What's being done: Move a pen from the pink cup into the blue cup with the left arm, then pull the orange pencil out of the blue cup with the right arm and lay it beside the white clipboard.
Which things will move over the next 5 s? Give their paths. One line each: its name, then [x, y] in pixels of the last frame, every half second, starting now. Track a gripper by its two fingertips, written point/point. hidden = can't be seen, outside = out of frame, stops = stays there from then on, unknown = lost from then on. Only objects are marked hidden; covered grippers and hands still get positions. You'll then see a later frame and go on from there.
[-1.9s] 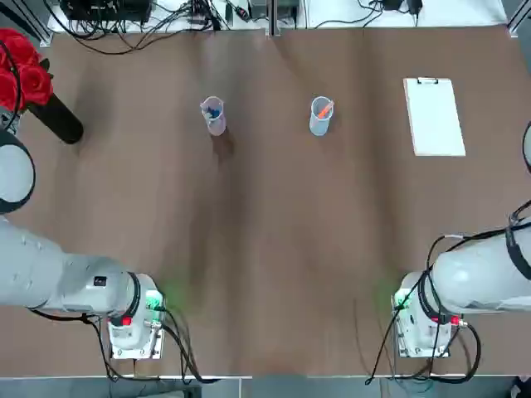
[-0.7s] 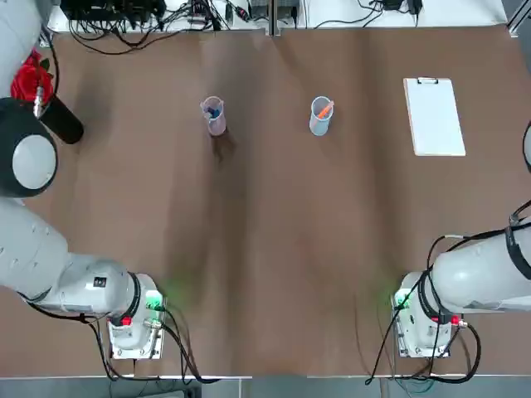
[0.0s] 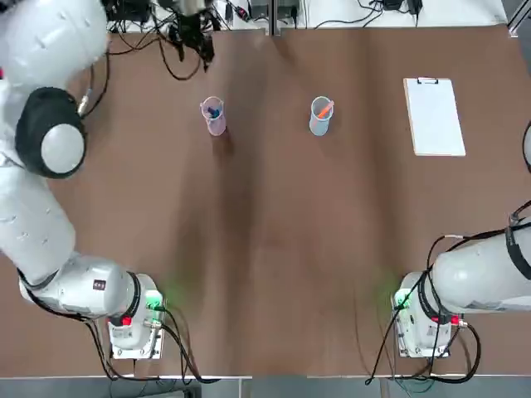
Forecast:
blue pen: [215, 113] [215, 113] [215, 113] [215, 113] [215, 113] [215, 113] [215, 113] [216, 111] [216, 104] [222, 89] [252, 81]
left gripper: [181, 61]/[206, 70] [202, 90]/[220, 101] [210, 94]/[223, 104] [213, 96]/[226, 106] [214, 97]/[226, 108] [214, 100]/[224, 109] [216, 102]/[222, 107] [218, 102]/[221, 103] [219, 92]/[223, 93] [225, 75]/[228, 76] [251, 66]/[255, 66]

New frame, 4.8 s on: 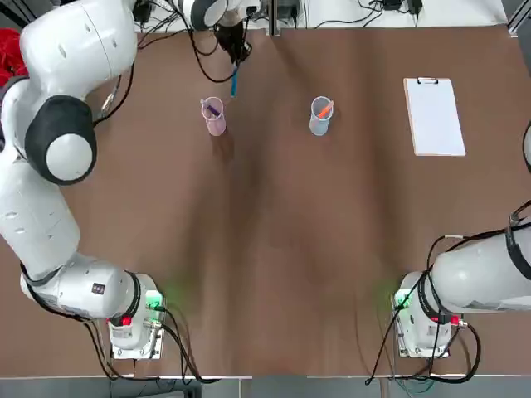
blue pen: [235, 80] [277, 82] [306, 85] [317, 92] [315, 102] [318, 108] [323, 111] stops
left gripper: [235, 65]/[239, 66] [276, 68]/[280, 68] [305, 74]/[309, 74] [316, 83]/[320, 83] [314, 90]/[319, 90] [311, 90]/[320, 89] [308, 90]/[324, 88] outside outside outside outside
right gripper: outside outside outside outside outside outside outside outside [343, 80]/[362, 90] [341, 87]/[359, 100] [336, 94]/[351, 106]

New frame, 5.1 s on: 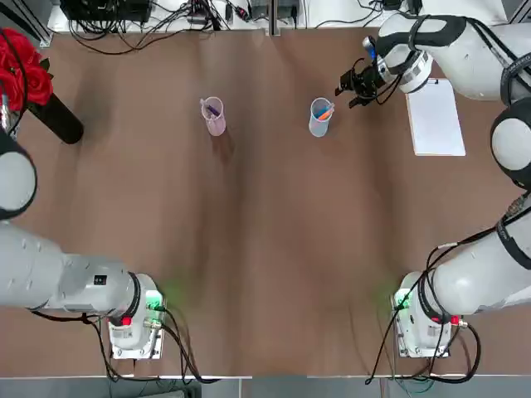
orange pencil: [324, 115] [324, 115] [325, 115] [325, 115] [325, 115] [323, 116] [322, 116] [320, 116] [319, 113] [318, 107] [329, 99]
right gripper: [335, 95]/[349, 107] [334, 98]/[344, 108] [332, 101]/[341, 110] [330, 104]/[338, 113] [328, 107]/[334, 115] [326, 109]/[330, 115] [326, 110]/[329, 114] [326, 110]/[329, 114] [326, 107]/[329, 111] [326, 100]/[329, 104] [339, 89]/[342, 93]

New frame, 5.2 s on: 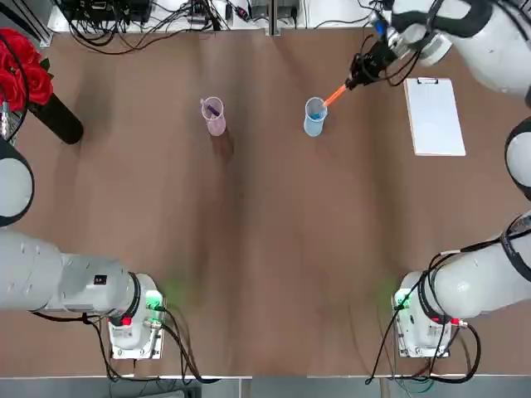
orange pencil: [334, 96] [383, 95] [396, 131] [395, 128] [393, 126] [391, 119] [389, 112] stops
right gripper: [345, 85]/[348, 88] [392, 78]/[396, 80] [400, 114]/[404, 116] [397, 112]/[402, 114] [393, 108]/[397, 109] [389, 103]/[393, 103] [384, 97]/[388, 97] [385, 94]/[391, 94] [388, 82]/[406, 80] [412, 37]/[435, 34] [429, 10]/[455, 6]

